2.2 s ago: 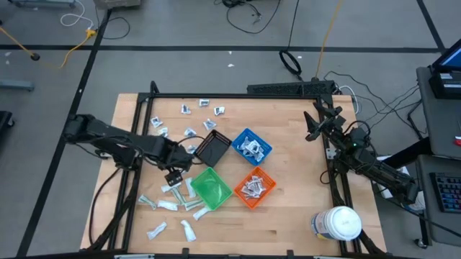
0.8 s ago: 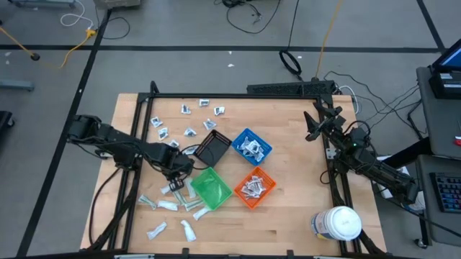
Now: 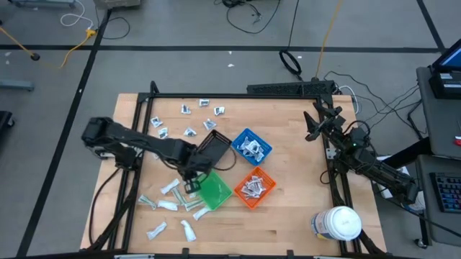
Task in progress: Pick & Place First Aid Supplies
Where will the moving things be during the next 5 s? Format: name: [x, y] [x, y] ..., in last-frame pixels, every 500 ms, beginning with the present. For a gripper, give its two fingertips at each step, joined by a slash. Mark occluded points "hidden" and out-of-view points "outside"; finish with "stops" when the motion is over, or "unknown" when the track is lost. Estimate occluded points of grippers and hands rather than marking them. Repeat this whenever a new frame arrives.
robot's left gripper: [193, 175]/[193, 175] [203, 186]/[203, 186] [205, 184]/[206, 187] [201, 172]/[208, 183] [189, 178]/[196, 186] [164, 178]/[170, 186] [165, 186]/[171, 194] [164, 188]/[166, 191] [161, 187]/[161, 187] [174, 183]/[174, 183] [202, 186]/[202, 186]

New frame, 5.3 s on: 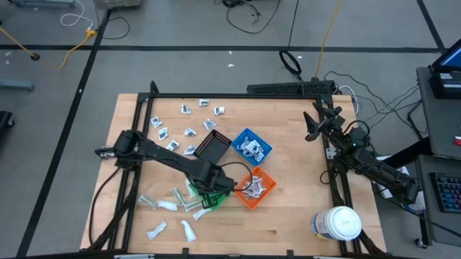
robot's left gripper: [203, 188]/[203, 188] [202, 182]/[205, 193] [196, 184]/[198, 198] [174, 192]/[175, 205] [168, 197]/[169, 211] [168, 198]/[169, 209] [165, 203]/[165, 203] [158, 199]/[158, 199] [190, 194]/[190, 194] [208, 188]/[208, 188] [210, 186]/[211, 188]

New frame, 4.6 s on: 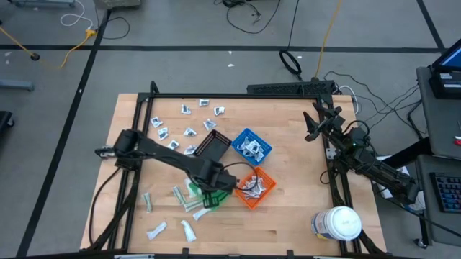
robot's left gripper: [209, 187]/[209, 187] [210, 185]/[211, 189] [209, 180]/[213, 192] [191, 184]/[197, 193] [162, 191]/[169, 202] [146, 202]/[154, 212] [147, 211]/[154, 219] [149, 210]/[155, 215] [146, 201]/[151, 212] [153, 198]/[153, 207] [154, 205]/[154, 207]

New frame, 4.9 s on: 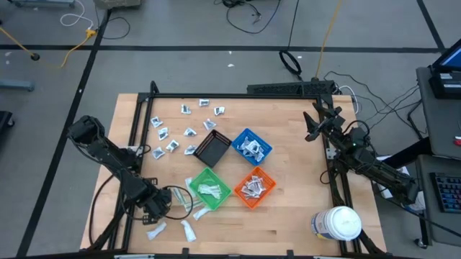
long green-printed packet: hidden [148, 206] [164, 196] [184, 186] [199, 181] hidden hidden [206, 183] stops
robot's left gripper: [154, 204]/[154, 207] [156, 204]/[156, 204] [160, 191]/[160, 191] [193, 180]/[193, 180] [210, 180]/[210, 180] [211, 179]/[211, 184] [205, 179]/[211, 190] [187, 200]/[195, 210] [162, 220]/[169, 231] [154, 225]/[160, 235] [157, 224]/[160, 231]

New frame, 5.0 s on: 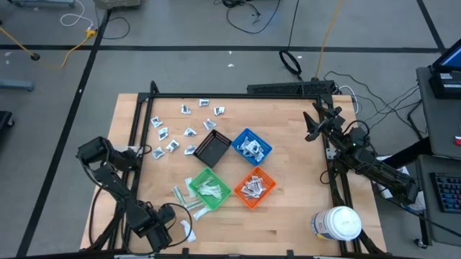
long white packet: hidden hidden hidden [194, 190] [201, 187] hidden hidden hidden hidden hidden [212, 189]
robot's left gripper: [157, 224]/[160, 231] [158, 224]/[158, 224] [167, 214]/[167, 214] [189, 192]/[189, 192] [204, 183]/[204, 183] [212, 185]/[212, 185] [211, 181]/[213, 190] [206, 182]/[212, 191] [195, 184]/[204, 190] [175, 192]/[186, 197] [176, 196]/[186, 199]

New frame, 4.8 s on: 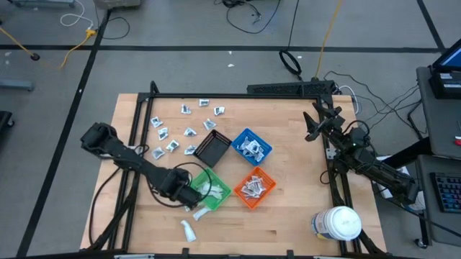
robot's left gripper: [173, 194]/[184, 198] [177, 197]/[187, 199] [179, 198]/[184, 200] [178, 200]/[178, 200] [187, 191]/[187, 191] [207, 183]/[208, 183] [208, 187]/[208, 187] [205, 184]/[211, 188] [202, 188]/[211, 194] [190, 210]/[196, 217] [185, 221]/[180, 231]

